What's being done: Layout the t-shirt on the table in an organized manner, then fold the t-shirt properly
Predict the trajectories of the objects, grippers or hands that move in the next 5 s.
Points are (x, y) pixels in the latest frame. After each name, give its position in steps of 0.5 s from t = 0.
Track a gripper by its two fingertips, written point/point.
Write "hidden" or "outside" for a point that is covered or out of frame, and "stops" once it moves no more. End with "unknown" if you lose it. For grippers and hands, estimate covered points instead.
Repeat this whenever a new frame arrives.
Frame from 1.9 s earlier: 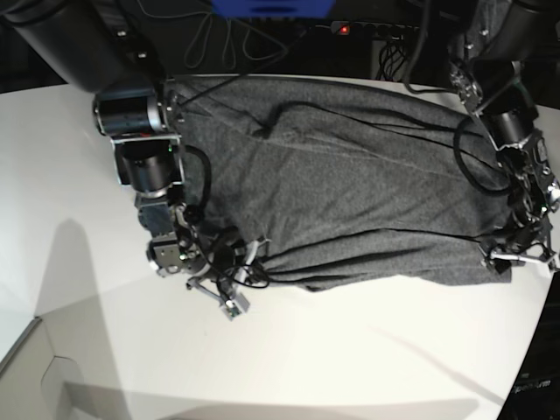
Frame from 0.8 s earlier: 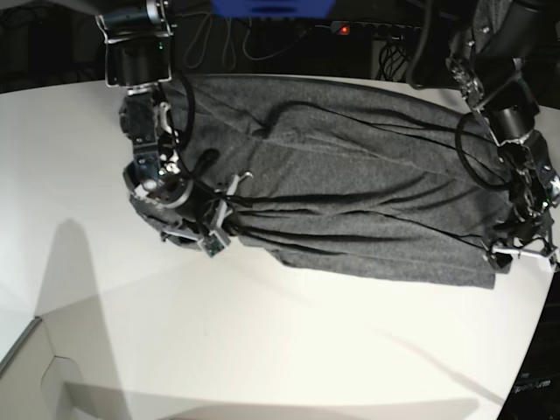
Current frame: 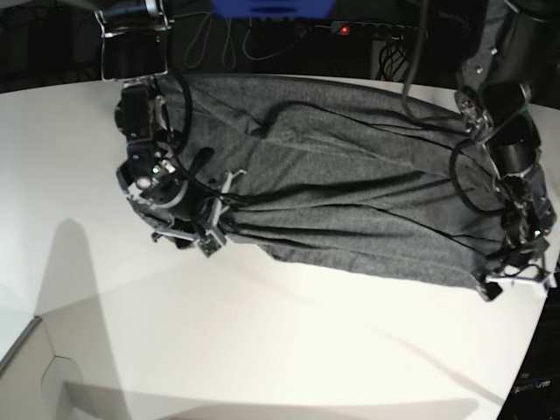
grey t-shirt: (339, 178) (339, 177) (332, 177) (332, 179) (334, 180) (334, 180) (334, 180) (333, 180) (331, 180) (331, 176) (330, 168)
robot's left gripper: (510, 273)/(479, 298) (490, 276)/(455, 295) (503, 254)/(469, 273) (515, 253)/(481, 272) (520, 275)/(486, 296) (513, 263)/(479, 284) (514, 254)/(481, 274) (493, 263)/(490, 265) (488, 278)/(485, 280) (499, 285)/(497, 286) (523, 267)/(520, 269)
robot's right gripper: (233, 223)/(224, 230) (233, 241)/(210, 258) (186, 253)/(160, 266) (209, 226)/(185, 242) (213, 249)/(189, 265) (240, 249)/(218, 264) (244, 247)/(221, 262) (248, 242)/(229, 253) (216, 249)/(214, 250) (214, 247)/(212, 248) (212, 221)/(209, 223)

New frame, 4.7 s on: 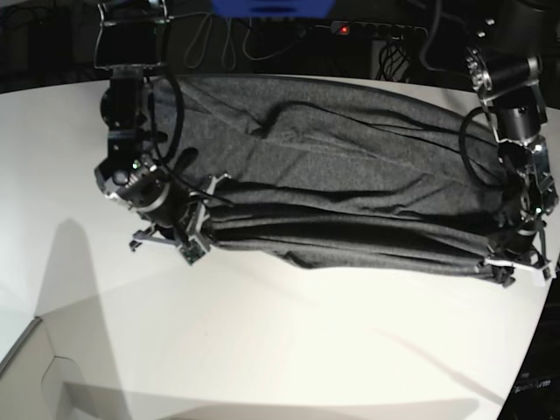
grey t-shirt: (331, 175) (329, 163) (327, 152) (326, 140) (326, 139) stops
robot's left gripper: (501, 277)/(499, 278) (526, 263)/(524, 265) (539, 222)/(537, 224) (536, 199)/(534, 200) (534, 196)/(532, 198) (550, 157)/(537, 173) outside/(558, 180) (548, 160)/(525, 176) (539, 162)/(516, 177) (516, 175)/(512, 177) (542, 185)/(537, 187)
robot's right gripper: (211, 236)/(209, 237) (210, 206)/(208, 208) (236, 145)/(234, 147) (237, 121)/(235, 123) (248, 101)/(246, 103) (248, 96)/(238, 107) (249, 96)/(239, 107) (249, 97)/(239, 108) (249, 98)/(239, 109) (247, 99)/(237, 110) (246, 109)/(236, 120)

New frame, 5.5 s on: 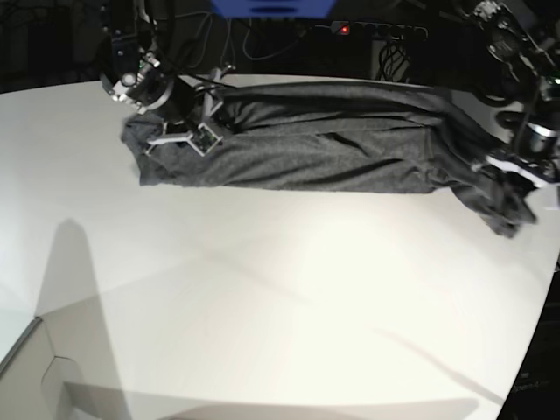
grey t-shirt: (320, 143) (292, 141) (291, 139) (287, 139) (286, 139) (284, 139) (284, 139) (283, 138) (277, 136) (267, 134) (261, 133)
robot's left gripper: (506, 207)/(500, 208) (420, 185)/(413, 183) (350, 170)/(343, 166) (322, 174)/(316, 168) (311, 158)/(306, 153) (300, 160)/(286, 143) (283, 169)/(268, 151) (375, 198)/(355, 188) (297, 141)/(281, 126) (307, 150)/(291, 134) (320, 154)/(305, 140)
robot's right gripper: (233, 129)/(222, 139) (206, 162)/(193, 172) (199, 164)/(183, 175) (191, 169)/(175, 179) (188, 169)/(173, 179) (188, 167)/(173, 178) (172, 180)/(147, 192) (172, 177)/(144, 191) (170, 177)/(143, 191) (118, 169)/(87, 176) (130, 140)/(97, 144)

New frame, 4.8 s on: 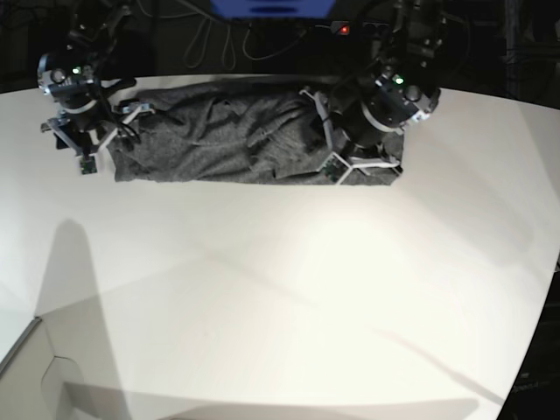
grey t-shirt: (261, 133) (262, 134) (261, 134) (259, 141) (282, 135) (292, 134) (308, 133) (311, 133) (314, 132) stops
robot's left gripper: (327, 162)/(311, 148) (315, 159)/(300, 146) (314, 160)/(299, 147) (326, 183)/(309, 169) (393, 131)/(375, 122) (371, 136)/(366, 134) (386, 146)/(380, 145) (450, 138)/(444, 138) (486, 128)/(481, 128) (488, 132)/(483, 132) (487, 141)/(481, 142)
robot's right gripper: (127, 146)/(94, 151) (149, 144)/(118, 147) (130, 148)/(127, 149) (156, 166)/(153, 168) (244, 161)/(241, 163) (310, 147)/(307, 149) (365, 136)/(363, 140) (377, 122)/(375, 125) (372, 133)/(371, 137) (385, 143)/(373, 168) (339, 145)/(337, 148)

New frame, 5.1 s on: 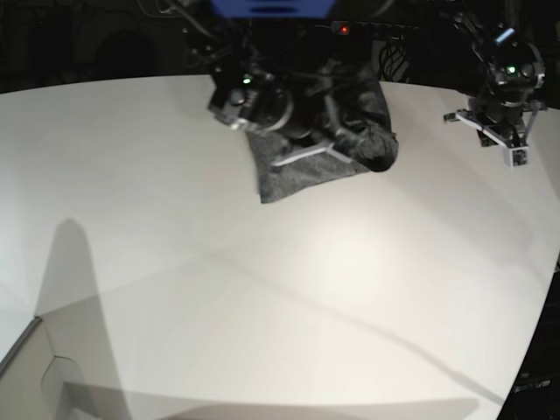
grey t-shirt: (318, 131) (319, 130) (320, 130) (320, 130) (319, 132) (312, 134) (302, 135) (305, 135) (299, 142) (299, 155) (267, 182)
robot's left gripper: (487, 141)/(481, 142) (499, 142)/(493, 143) (466, 116)/(432, 123) (412, 120)/(381, 128) (375, 135)/(351, 142) (351, 144)/(347, 144) (340, 148)/(336, 149) (342, 151)/(338, 151) (343, 151)/(339, 151) (339, 196)/(335, 194) (237, 216)/(234, 210)
robot's right gripper: (347, 133)/(347, 134) (389, 108)/(388, 110) (269, 166)/(262, 175) (255, 156)/(248, 164) (258, 144)/(251, 152) (268, 130)/(261, 138) (261, 113)/(255, 120) (276, 90)/(270, 97) (229, 136)/(221, 143) (156, 156)/(147, 161) (105, 163)/(97, 167)

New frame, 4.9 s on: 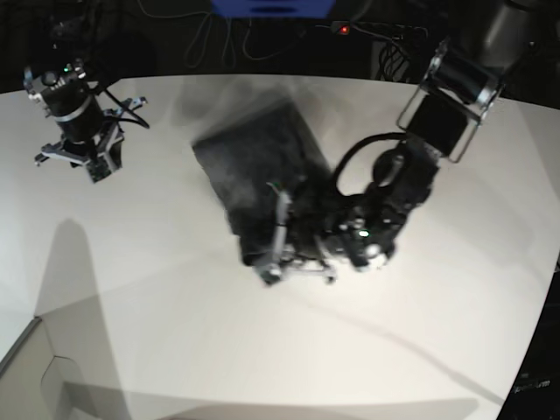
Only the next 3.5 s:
grey t-shirt: (270, 182) (257, 183) (245, 183) (237, 184) stops
robot's left gripper: (259, 229)/(256, 223) (219, 206)/(219, 200) (223, 242)/(222, 217) (272, 323)/(262, 286) (511, 219)/(503, 217) (490, 46)/(490, 46) (369, 12)/(369, 12) (381, 21)/(381, 21)
robot's right gripper: (116, 164)/(107, 169) (84, 163)/(76, 166) (89, 165)/(80, 168) (96, 163)/(87, 165) (82, 140)/(73, 140) (45, 36)/(38, 34) outside (153, 1)/(152, 1)

